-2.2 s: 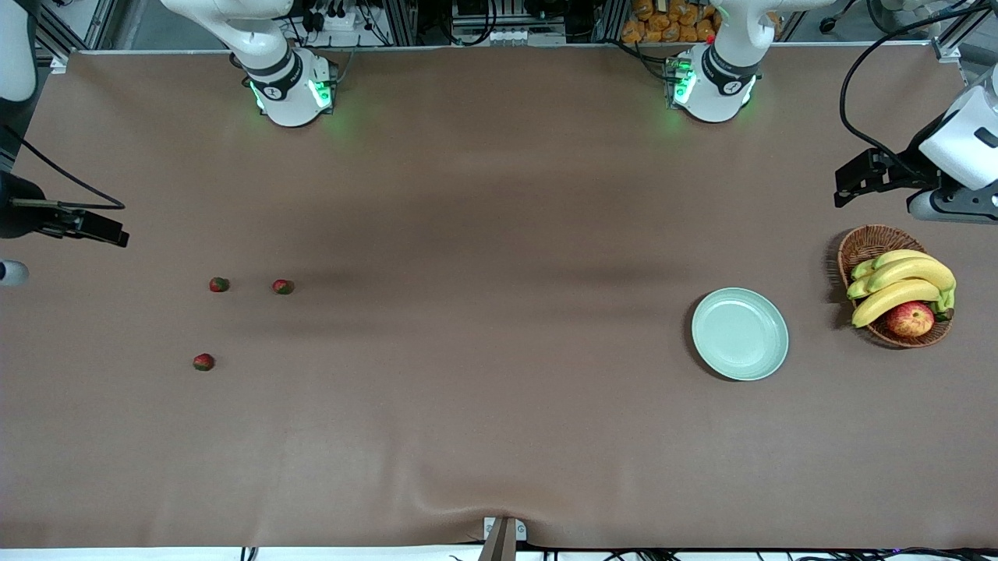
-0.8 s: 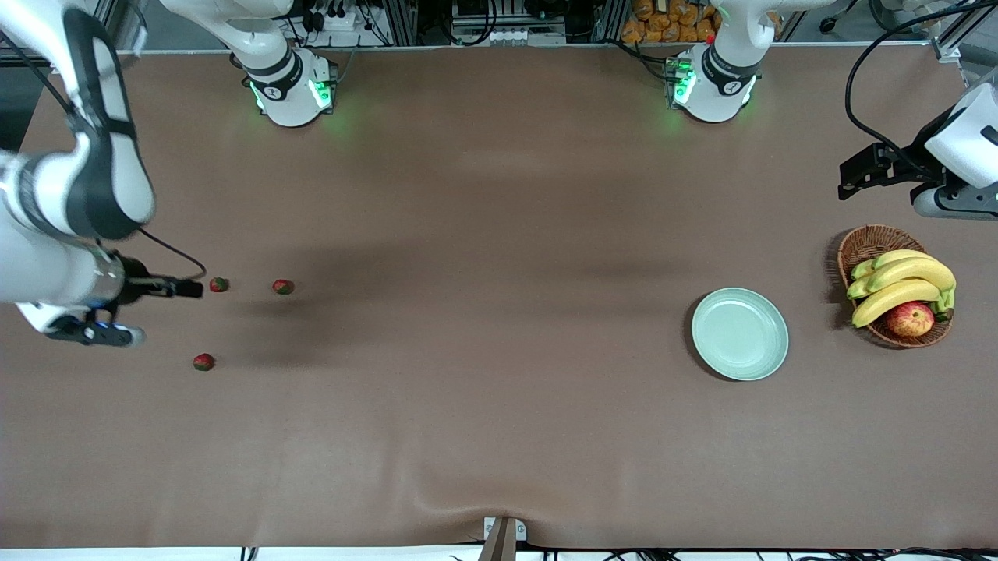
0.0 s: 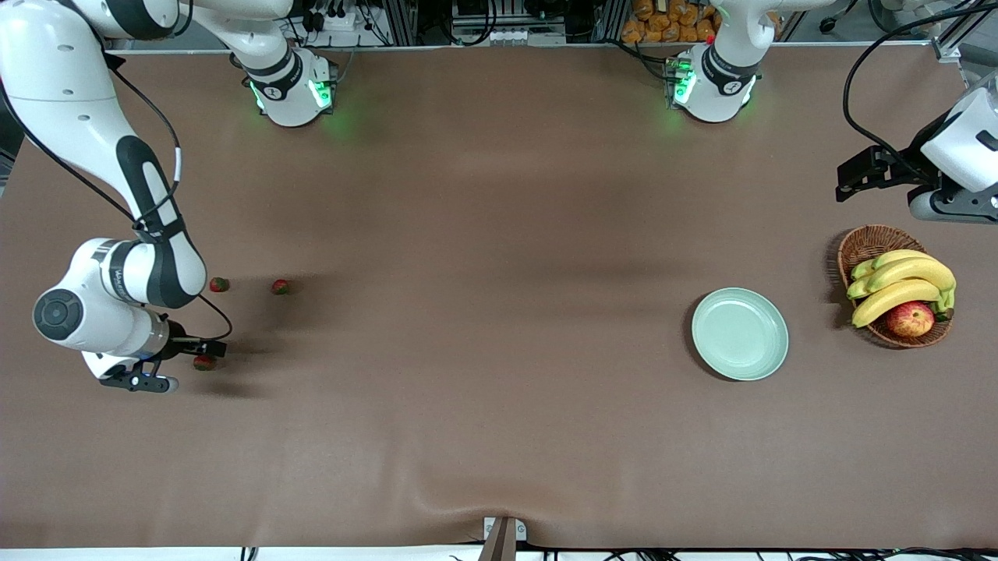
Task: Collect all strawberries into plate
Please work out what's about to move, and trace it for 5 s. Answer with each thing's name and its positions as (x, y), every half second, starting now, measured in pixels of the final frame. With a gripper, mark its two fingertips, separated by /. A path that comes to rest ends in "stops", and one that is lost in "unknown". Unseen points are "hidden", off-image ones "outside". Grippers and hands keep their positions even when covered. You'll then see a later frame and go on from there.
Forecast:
red strawberry: (203, 362) (203, 362) (203, 362) (203, 362) (203, 368) (257, 374) (392, 325) hidden hidden hidden (515, 263)
robot's left gripper: (839, 198)/(905, 201) (836, 201)/(901, 205) (836, 204)/(900, 208) (832, 200)/(901, 206) (856, 198)/(926, 201) (877, 213)/(949, 215) (872, 219)/(942, 221) (862, 226)/(931, 229) (792, 247)/(855, 250) (665, 286)/(718, 285) (572, 284)/(618, 276)
robot's right gripper: (181, 347)/(221, 352) (184, 355)/(224, 358) (190, 357)/(219, 357) (198, 355)/(219, 356) (200, 361)/(211, 361) (249, 371)/(260, 370) (397, 321)/(408, 319) (489, 275)/(499, 273) (512, 289)/(522, 286) (500, 300)/(532, 291) (401, 327)/(439, 327)

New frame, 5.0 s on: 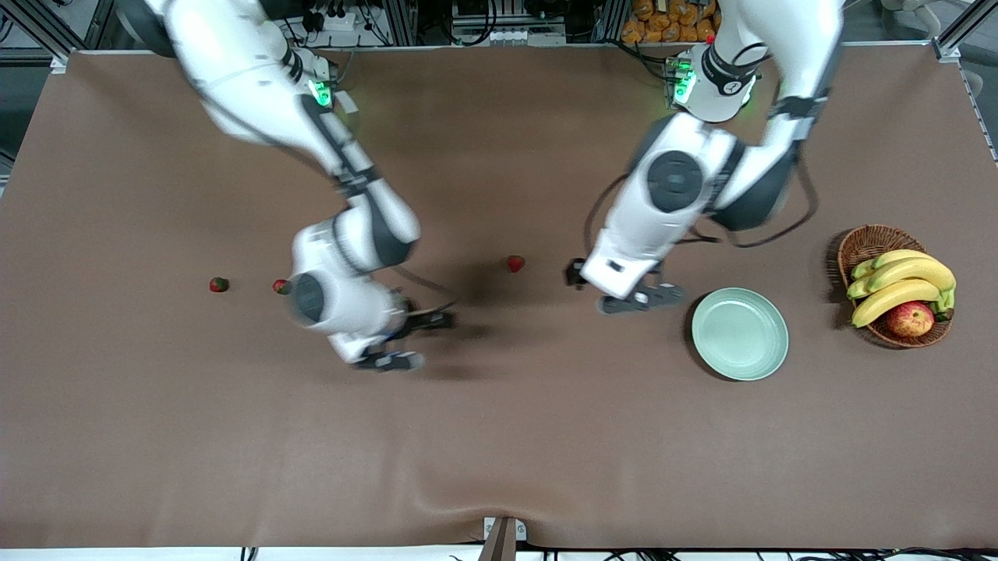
robot's left gripper: (581, 286)/(628, 279) (512, 284)/(552, 271) (498, 282)/(532, 272) (495, 271)/(520, 264) (515, 283)/(527, 279) (633, 317)/(645, 310) (705, 321)/(718, 315) (708, 327)/(731, 319) (700, 319)/(741, 306) (677, 307)/(719, 295) (625, 298)/(666, 285)
robot's right gripper: (415, 325)/(454, 323) (297, 323)/(337, 327) (258, 305)/(298, 308) (252, 297)/(291, 301) (255, 286)/(288, 289) (261, 284)/(290, 286) (273, 284)/(286, 285) (303, 304)/(317, 305) (442, 287)/(456, 289) (523, 283)/(535, 286) (528, 283)/(551, 288)

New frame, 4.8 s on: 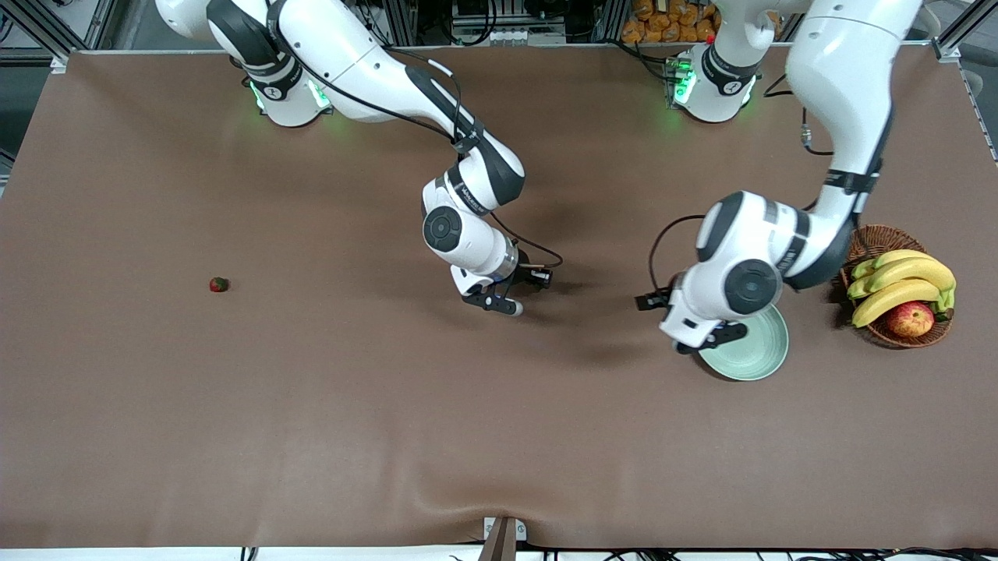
red strawberry: hidden (560, 287) hidden hidden hidden hidden hidden hidden hidden (745, 340) (745, 340)
robot's left gripper: (649, 300)/(691, 288) (604, 301)/(644, 287) (548, 307)/(585, 291) (540, 303)/(575, 290) (545, 296)/(570, 286) (563, 300)/(576, 294) (663, 318)/(678, 313) (731, 331)/(746, 330) (725, 335)/(756, 337) (687, 328)/(730, 327) (637, 315)/(679, 308)
robot's right gripper: (535, 280)/(548, 283) (492, 296)/(526, 309) (372, 327)/(404, 342) (260, 320)/(301, 326) (201, 309)/(241, 313) (192, 298)/(231, 304) (193, 286)/(231, 293) (203, 283)/(226, 285) (207, 283)/(220, 284) (262, 320)/(275, 320) (444, 290)/(457, 293)

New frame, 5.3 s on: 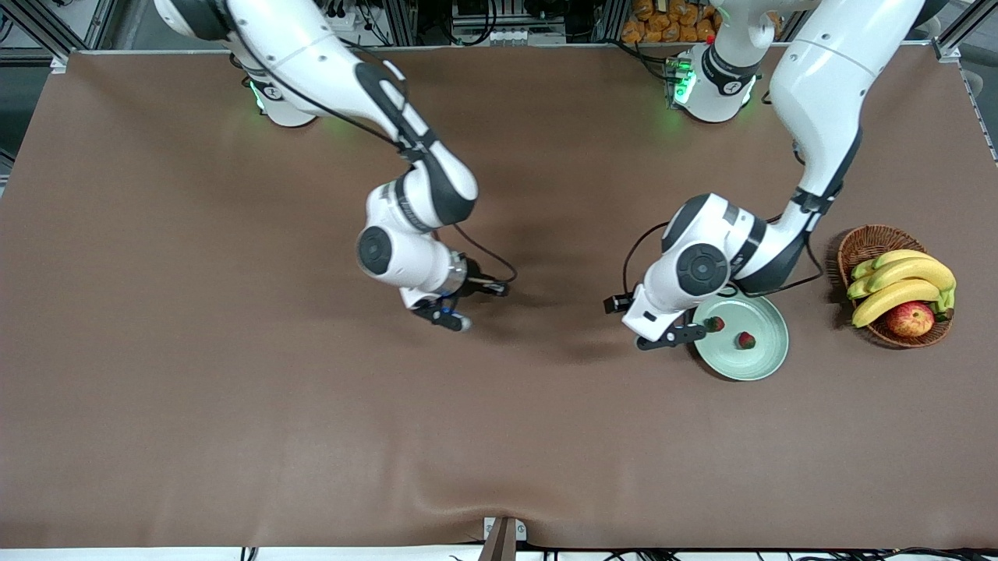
robot's left gripper: (617, 309)/(658, 300) (594, 305)/(633, 293) (582, 303)/(620, 291) (546, 308)/(583, 292) (534, 312)/(564, 297) (535, 311)/(557, 300) (547, 318)/(560, 312) (622, 311)/(637, 307) (696, 311)/(712, 309) (720, 312)/(748, 308) (713, 314)/(760, 307)
robot's right gripper: (495, 286)/(506, 289) (543, 285)/(555, 288) (522, 294)/(554, 304) (461, 310)/(489, 329) (309, 292)/(348, 309) (171, 251)/(221, 259) (73, 227)/(128, 231) (66, 244)/(125, 247) (52, 247)/(114, 250) (64, 225)/(125, 226) (64, 219)/(126, 220)

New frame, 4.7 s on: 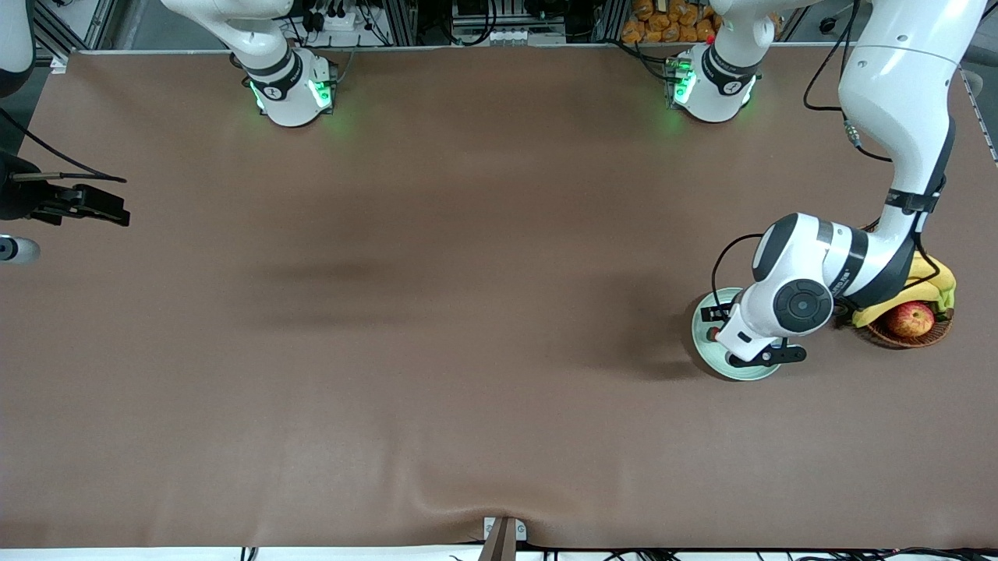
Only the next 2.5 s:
robot's left gripper: (715, 314)/(756, 309) (723, 308)/(773, 300) (773, 270)/(831, 255) (802, 233)/(864, 221) (834, 218)/(899, 208) (824, 197)/(888, 188)

